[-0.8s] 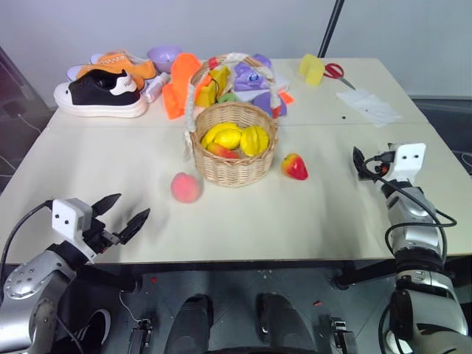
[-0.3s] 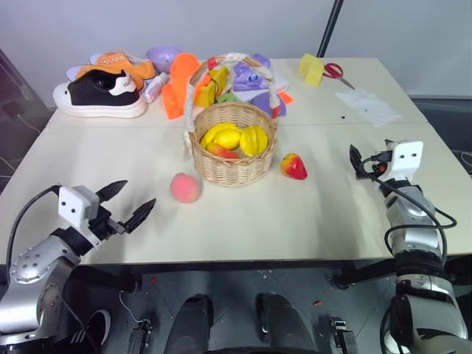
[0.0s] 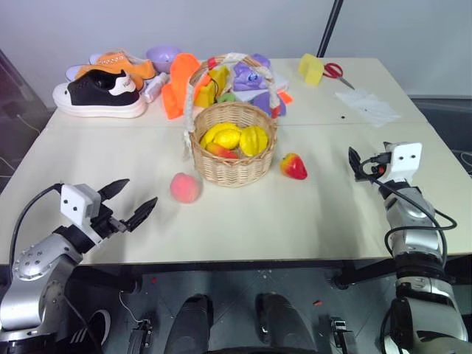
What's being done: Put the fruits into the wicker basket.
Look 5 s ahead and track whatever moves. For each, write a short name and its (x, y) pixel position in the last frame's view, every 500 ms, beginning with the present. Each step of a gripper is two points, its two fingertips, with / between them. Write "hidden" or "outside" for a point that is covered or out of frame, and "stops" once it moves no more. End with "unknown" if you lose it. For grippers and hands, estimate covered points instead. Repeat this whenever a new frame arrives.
red and yellow fruit: (294, 167) (294, 167) (294, 167) (294, 167) (293, 166) (298, 159) (261, 138) (239, 137) (236, 144) stops
left gripper: (130, 179)/(158, 197) (148, 172)/(173, 194) (165, 171)/(186, 196) (175, 177)/(194, 202) (176, 178)/(195, 204) (176, 178)/(196, 203) (158, 165)/(182, 188) (154, 163)/(181, 184) (155, 166)/(183, 184) (160, 169)/(187, 183) (171, 172)/(195, 183)
right gripper: (350, 147)/(384, 142) (330, 160)/(362, 149) (310, 170)/(339, 153) (291, 172)/(317, 153) (277, 173)/(299, 155) (282, 164)/(302, 150) (243, 144)/(264, 128) (214, 136)/(240, 118) (235, 155)/(260, 130) (259, 175)/(282, 146) (266, 189)/(287, 157)

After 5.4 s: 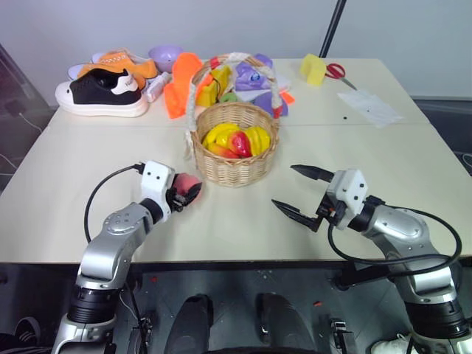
red and yellow fruit: (239, 144) (238, 144) (238, 145) (238, 145) (239, 145) (261, 145) (319, 146) (377, 147) (394, 154) (385, 161) (388, 163)
pink peach: (186, 188) (194, 171) (204, 149) (213, 130) (213, 127) (237, 125) (300, 122) (363, 119) (385, 125) (376, 135) (379, 137)
wicker fruit basket: (234, 136) (234, 136) (234, 136) (234, 136) (234, 136) (259, 136) (320, 136) (382, 136) (399, 142) (391, 149) (395, 151)
left gripper: (179, 175)/(202, 183) (190, 155)/(215, 166) (204, 131)/(232, 146) (199, 121)/(229, 138) (147, 158)/(176, 174) (150, 168)/(177, 186) (176, 158)/(198, 178) (201, 147)/(219, 170) (220, 145)/(233, 172) (218, 148)/(232, 173) (158, 144)/(183, 158)
right gripper: (271, 200)/(291, 167) (274, 188)/(295, 158) (277, 174)/(301, 146) (280, 157)/(307, 133) (271, 130)/(300, 112) (288, 116)/(314, 103) (362, 122)/(381, 116) (437, 129)/(449, 128) (447, 136)/(469, 138) (433, 159)/(470, 162) (308, 180)/(334, 162)

